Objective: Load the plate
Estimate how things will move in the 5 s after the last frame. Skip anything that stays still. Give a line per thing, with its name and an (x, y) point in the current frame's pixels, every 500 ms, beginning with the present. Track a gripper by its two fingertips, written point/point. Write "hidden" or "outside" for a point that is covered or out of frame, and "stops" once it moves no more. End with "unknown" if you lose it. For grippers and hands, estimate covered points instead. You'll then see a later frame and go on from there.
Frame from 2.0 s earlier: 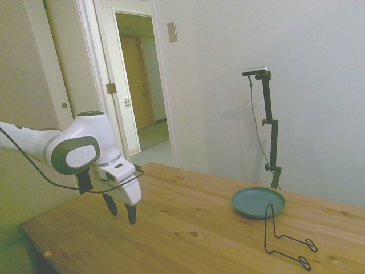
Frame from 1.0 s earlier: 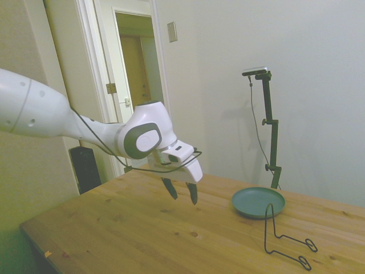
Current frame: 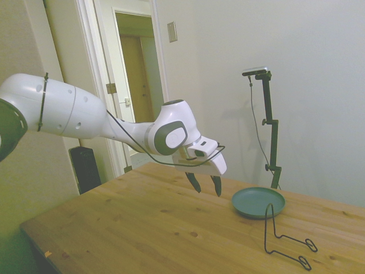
gripper: (218, 193)/(200, 190) (236, 188)/(218, 186) (241, 192)/(224, 190) (239, 194)/(222, 193) (238, 196)/(222, 194) (242, 196)/(225, 195) (246, 197)/(229, 197) (246, 198)/(229, 197) (240, 199)/(232, 198) (241, 201)/(240, 201) (242, 200)/(241, 200)

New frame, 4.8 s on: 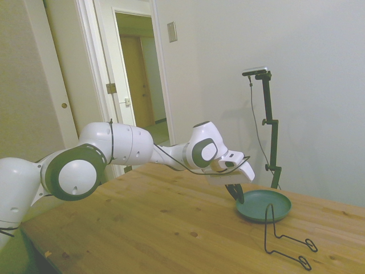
teal plate: (263, 206) (266, 206) (263, 183) (255, 161) (250, 152) (244, 149) (242, 146) (244, 139) (247, 144) (259, 155) (272, 166)
gripper: (241, 201)/(241, 201) (241, 195)/(241, 195) (241, 171)/(241, 171) (232, 140)/(232, 140) (228, 135)/(228, 135) (230, 129)/(230, 129) (229, 126)/(229, 126) (231, 114)/(231, 114) (235, 122)/(235, 122) (247, 124)/(247, 124) (262, 135)/(262, 135)

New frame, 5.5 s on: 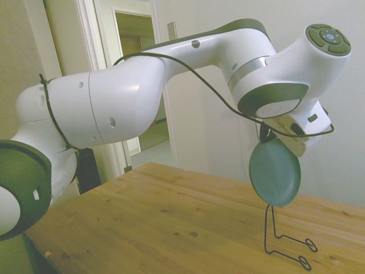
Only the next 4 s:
teal plate: (275, 171) (277, 183) (279, 194) (282, 206) (287, 220) (283, 213) (280, 208) (282, 212) (284, 217)
gripper: (263, 141)/(263, 141) (267, 150)/(267, 150) (270, 162)/(270, 162) (275, 175)/(275, 175) (277, 183)/(277, 183) (279, 185)/(279, 185) (270, 176)/(270, 176) (274, 184)/(274, 184) (273, 183)/(273, 183)

